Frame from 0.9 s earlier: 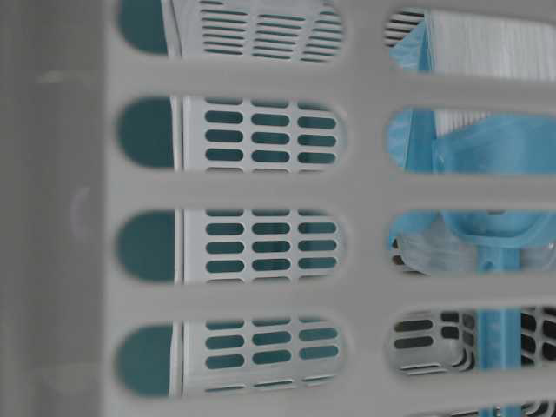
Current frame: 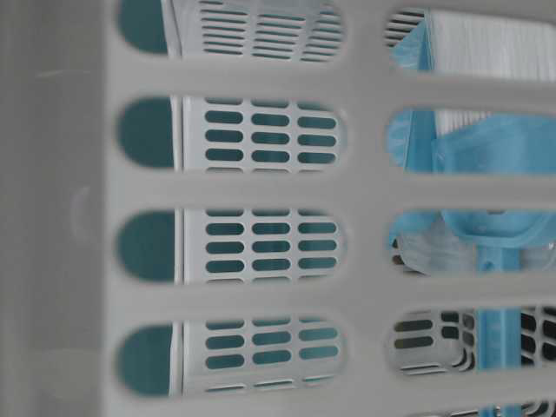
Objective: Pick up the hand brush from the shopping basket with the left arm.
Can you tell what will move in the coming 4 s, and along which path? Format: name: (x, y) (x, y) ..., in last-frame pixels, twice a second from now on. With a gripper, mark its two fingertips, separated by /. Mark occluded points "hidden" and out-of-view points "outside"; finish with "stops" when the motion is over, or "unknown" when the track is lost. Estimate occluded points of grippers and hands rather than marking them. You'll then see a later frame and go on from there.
blue hand brush: (499, 174) (499, 174) (499, 174) (499, 174) (499, 174) (488, 170) (478, 167) hidden hidden
black robot gripper: outside outside (422, 349)/(408, 408) (499, 341)/(493, 406) (554, 333)/(552, 401) (547, 329)/(543, 375) (540, 328)/(535, 354) outside outside

